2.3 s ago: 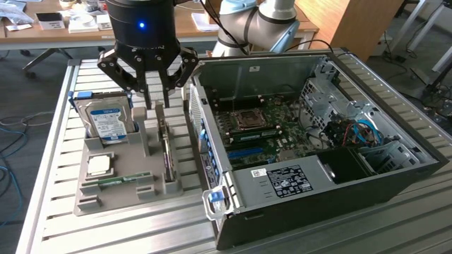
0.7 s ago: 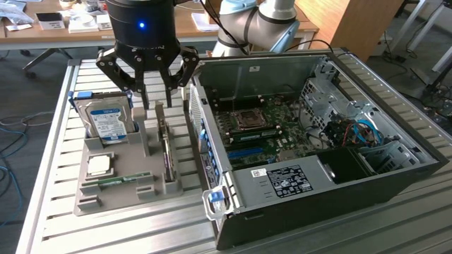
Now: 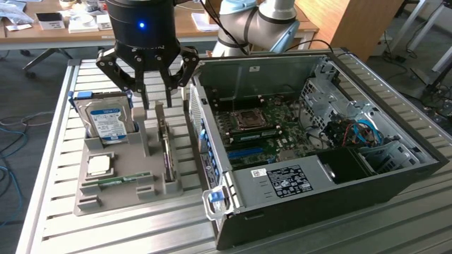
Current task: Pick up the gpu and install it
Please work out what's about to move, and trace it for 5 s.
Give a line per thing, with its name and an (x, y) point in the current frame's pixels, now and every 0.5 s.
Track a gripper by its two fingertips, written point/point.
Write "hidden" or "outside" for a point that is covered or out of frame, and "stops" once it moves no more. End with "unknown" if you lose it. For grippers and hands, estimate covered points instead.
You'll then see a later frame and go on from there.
gripper: (168, 105)/(148, 107) (168, 106)/(148, 107) (169, 108)/(148, 109) (169, 108)/(148, 110) (169, 108)/(148, 110) (169, 109)/(149, 111) (169, 110)/(149, 112) (169, 112)/(149, 114) stops

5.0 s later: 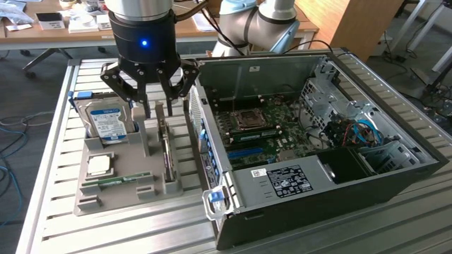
gripper: (169, 114)/(149, 116) (169, 114)/(149, 116) (169, 116)/(150, 118) (170, 119)/(150, 120) (170, 120)/(151, 122) (170, 121)/(151, 123) (170, 121)/(151, 123) (170, 122)/(151, 124) (170, 124)/(151, 126) stops

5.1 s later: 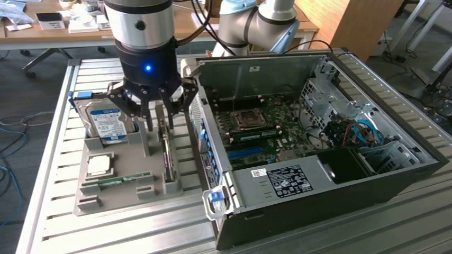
gripper: (171, 127)/(152, 129) (171, 129)/(152, 131) (171, 131)/(153, 133) (171, 134)/(153, 135) (171, 135)/(153, 137) (171, 136)/(154, 138) (171, 136)/(154, 138) (172, 136)/(154, 138) (173, 137)/(155, 139) (174, 140)/(156, 142) (174, 143)/(157, 145)

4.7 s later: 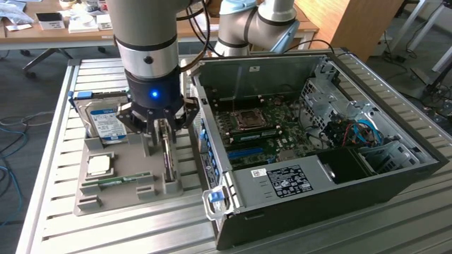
gripper: (174, 141)/(156, 143) (174, 143)/(157, 145) (174, 143)/(157, 145) (175, 145)/(158, 147) (175, 148)/(158, 150) (175, 150)/(159, 152) stops

